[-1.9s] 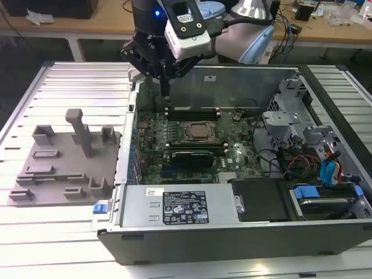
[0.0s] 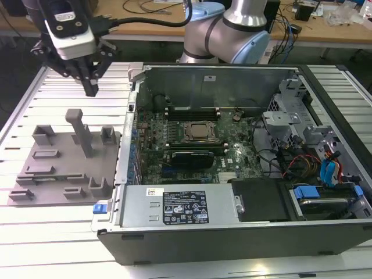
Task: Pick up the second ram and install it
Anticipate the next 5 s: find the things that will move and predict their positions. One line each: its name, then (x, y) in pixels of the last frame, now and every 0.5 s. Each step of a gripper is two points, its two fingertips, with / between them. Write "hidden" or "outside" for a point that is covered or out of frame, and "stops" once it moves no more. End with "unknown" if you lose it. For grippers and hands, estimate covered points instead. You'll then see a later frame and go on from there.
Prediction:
gripper: (95, 95)/(95, 95) (81, 95)/(81, 95) (68, 96)/(68, 96) (53, 98)/(53, 98) (47, 99)/(47, 99) (41, 104)/(41, 104) (35, 109)/(35, 109) (28, 119)/(28, 119) (25, 123)/(25, 123) stops

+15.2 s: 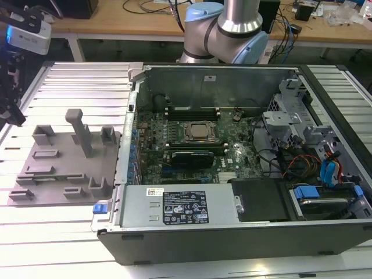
gripper: (17, 123)/(17, 123) (17, 123)/(17, 123) (17, 123)/(17, 123) (16, 123)/(16, 123) (16, 123)/(16, 123) (19, 120)/(14, 128) (21, 124)/(16, 132) (24, 128)/(19, 136) (25, 131)/(20, 139) (26, 133)/(22, 141) (28, 135)/(23, 143)

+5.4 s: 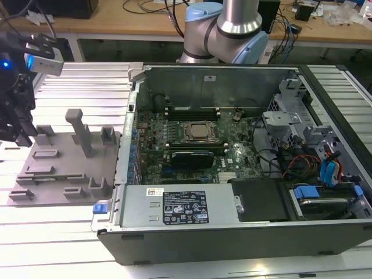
gripper: (29, 137)/(25, 145) (30, 139)/(26, 147) (31, 141)/(27, 149) (32, 143)/(28, 151) (34, 145)/(30, 153) (35, 147)/(31, 155) (36, 148)/(32, 156) (36, 150)/(33, 158) (38, 152)/(34, 160) (39, 156)/(36, 164) (39, 158)/(36, 165)

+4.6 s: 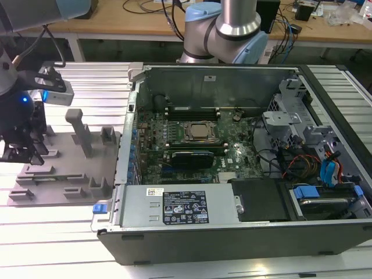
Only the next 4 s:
gripper: (39, 157)/(36, 165) (39, 158)/(36, 165) (41, 160)/(37, 168) (42, 162)/(39, 170) (43, 165)/(40, 172) (44, 168)/(42, 176) (46, 174)/(44, 181) (49, 178)/(46, 185) (50, 179)/(47, 187)

